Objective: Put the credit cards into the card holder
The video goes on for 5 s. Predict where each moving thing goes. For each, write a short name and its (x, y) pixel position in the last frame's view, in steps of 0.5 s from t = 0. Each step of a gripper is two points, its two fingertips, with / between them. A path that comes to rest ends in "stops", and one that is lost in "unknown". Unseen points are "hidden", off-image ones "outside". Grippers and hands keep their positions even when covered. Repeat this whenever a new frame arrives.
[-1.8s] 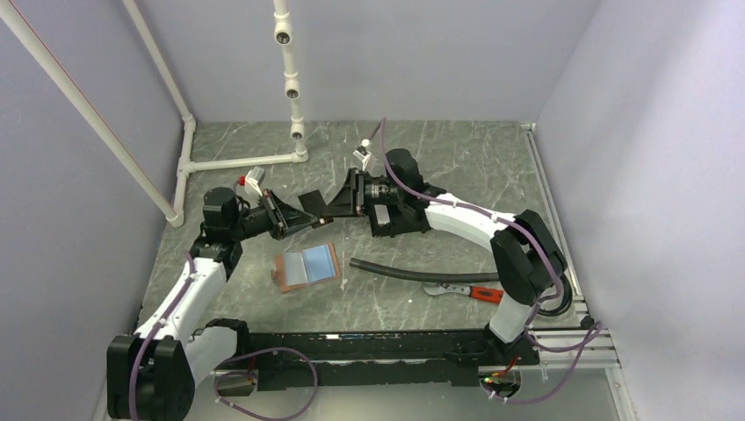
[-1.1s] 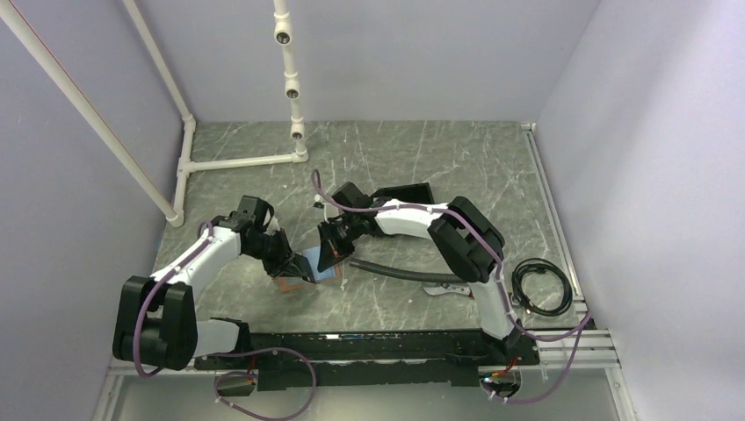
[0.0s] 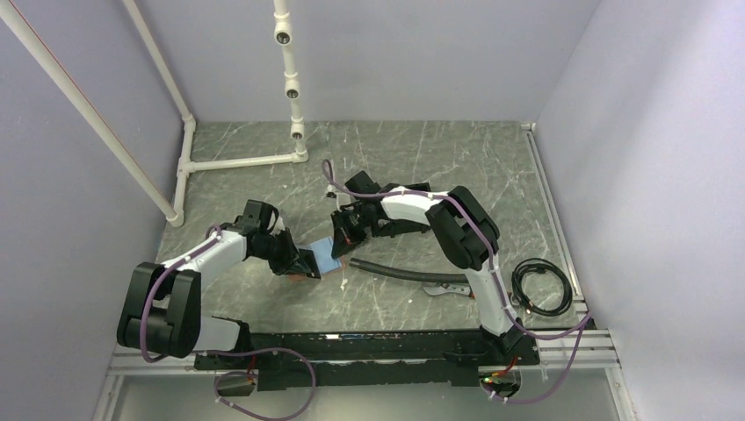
black credit card: (305, 263) (305, 259) (307, 258) (307, 258) (309, 259) (314, 257) (319, 255) (321, 254) stops
robot's left gripper: (310, 270)/(310, 270) (310, 266)/(310, 266) (312, 265)/(312, 265) (312, 265)/(312, 265) (303, 271)/(312, 264) (312, 271)/(315, 268) (316, 260)/(324, 255) (312, 259)/(324, 252) (320, 256)/(320, 256) (320, 256)/(321, 256) (313, 256)/(320, 252)

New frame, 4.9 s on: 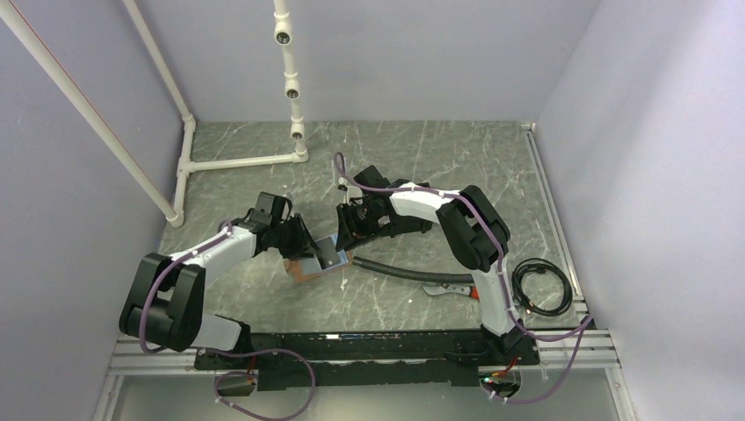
black credit card: (325, 254) (326, 249) (326, 252) (327, 252) (329, 251) (323, 252) (314, 256) stops
robot's left gripper: (314, 254)/(320, 250) (323, 251)/(329, 248) (317, 253)/(327, 247) (322, 256)/(323, 256) (324, 257)/(324, 257) (321, 258)/(327, 254) (284, 249)/(298, 240) (290, 246)/(311, 232) (300, 243)/(320, 230) stops
robot's right gripper: (337, 249)/(344, 249) (336, 250)/(343, 250) (338, 250)/(348, 248) (339, 248)/(346, 247) (338, 248)/(345, 247) (332, 251)/(339, 251) (298, 250)/(307, 250) (356, 201)/(376, 200) (374, 209)/(399, 208) (367, 213)/(386, 214) (374, 212)/(381, 213)

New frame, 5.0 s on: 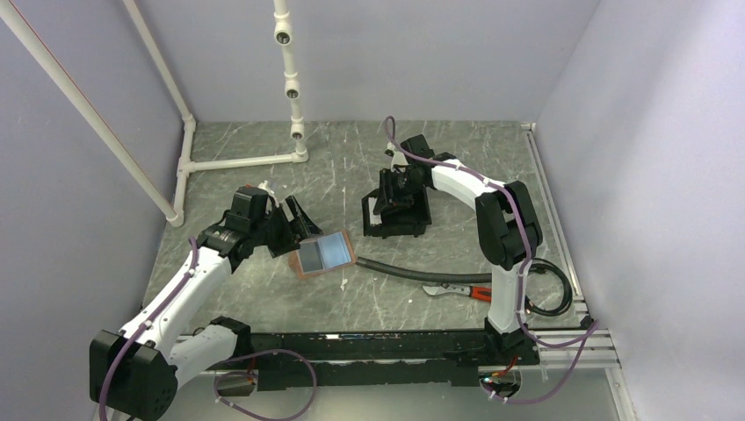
robot's left gripper: (300, 244)/(321, 231) (300, 244)/(321, 231) (303, 261)/(313, 255) (306, 270)/(306, 270) stops
robot's right gripper: (374, 212)/(381, 213) (382, 210)/(383, 210) (371, 204)/(371, 204) (334, 257)/(334, 257) (341, 257)/(341, 257) (340, 256)/(340, 256) (339, 256)/(339, 256) (330, 250)/(330, 250) stops

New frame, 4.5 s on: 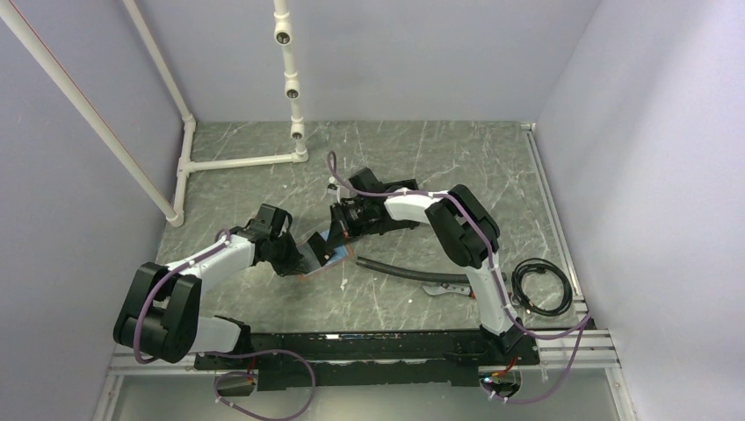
robot's left gripper: (307, 270)/(307, 270) (307, 270)/(307, 270) (307, 270)/(307, 270) (294, 272)/(299, 268) (291, 275)/(291, 275) (294, 274)/(294, 274) (295, 274)/(295, 274) (290, 270)/(306, 259) (330, 246)/(336, 242) (314, 270)/(317, 268) (295, 275)/(300, 272)
robot's right gripper: (326, 248)/(327, 248) (326, 246)/(326, 246) (324, 250)/(324, 250) (322, 252)/(325, 251) (317, 254)/(321, 252) (312, 257)/(319, 254) (313, 255)/(321, 253) (359, 197)/(384, 191) (366, 205)/(390, 201) (358, 209)/(378, 209) (363, 209)/(368, 209)

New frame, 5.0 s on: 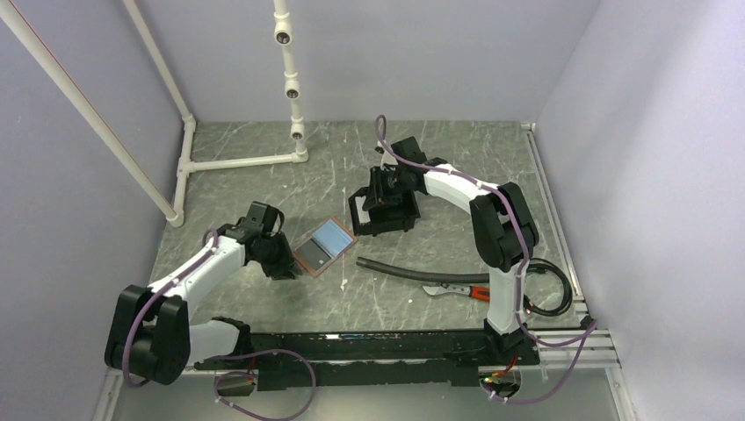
black credit card: hidden hidden (365, 195) (339, 202) (323, 219) (318, 244) (318, 248) stops
black card box: (384, 209) (375, 209) (370, 209) (370, 209) (370, 209) (370, 209) (382, 203) (417, 191) (424, 189) stops
robot's left gripper: (295, 275)/(300, 272) (293, 265)/(303, 259) (323, 225)/(334, 213) (325, 219)/(334, 207) (324, 219)/(324, 219) (319, 247)/(319, 247) (319, 251)/(319, 251) (320, 250)/(320, 250) (316, 260)/(316, 260) stops
robot's right gripper: (363, 209)/(368, 209) (374, 207)/(375, 207) (363, 188)/(364, 188) (337, 207)/(337, 207) (341, 207)/(349, 208) (371, 199)/(386, 196) (393, 199)/(408, 195) (432, 186)/(449, 184) (389, 180)/(414, 172) (332, 220)/(339, 217) (332, 235)/(338, 233)

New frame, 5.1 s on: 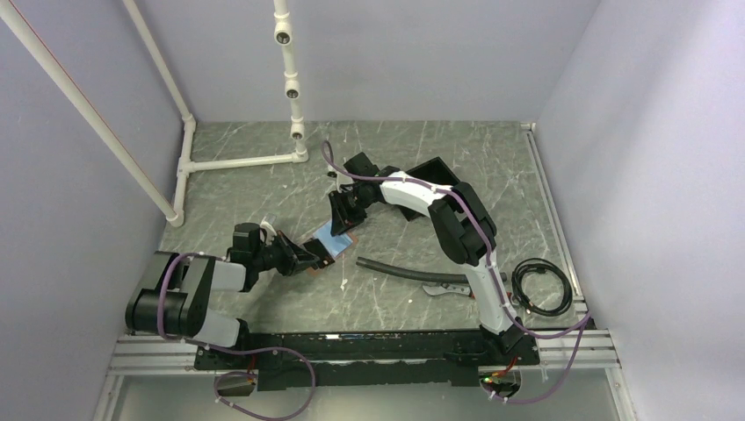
brown card holder with blue sleeves: (326, 247) (327, 247) (328, 245) (329, 243) (329, 242) (329, 243) (327, 250) (324, 258) stops
black credit card: (318, 254) (318, 251) (317, 251) (316, 255) (314, 255) (312, 256) (311, 260) (309, 264) stops
robot's left gripper: (318, 258)/(318, 258) (318, 255)/(318, 255) (317, 251)/(317, 251) (313, 262)/(313, 262) (309, 268)/(309, 268) (313, 259)/(313, 259) (317, 248)/(317, 248) (315, 261)/(315, 261) (308, 267)/(308, 267) stops
robot's right gripper: (332, 235)/(337, 233) (332, 236)/(336, 234) (328, 235)/(339, 232) (331, 237)/(343, 231) (332, 245)/(347, 240) (343, 228)/(356, 222) (346, 226)/(349, 225) (345, 232)/(345, 232) (339, 248)/(353, 245) (336, 249)/(349, 243) (340, 243)/(344, 241)

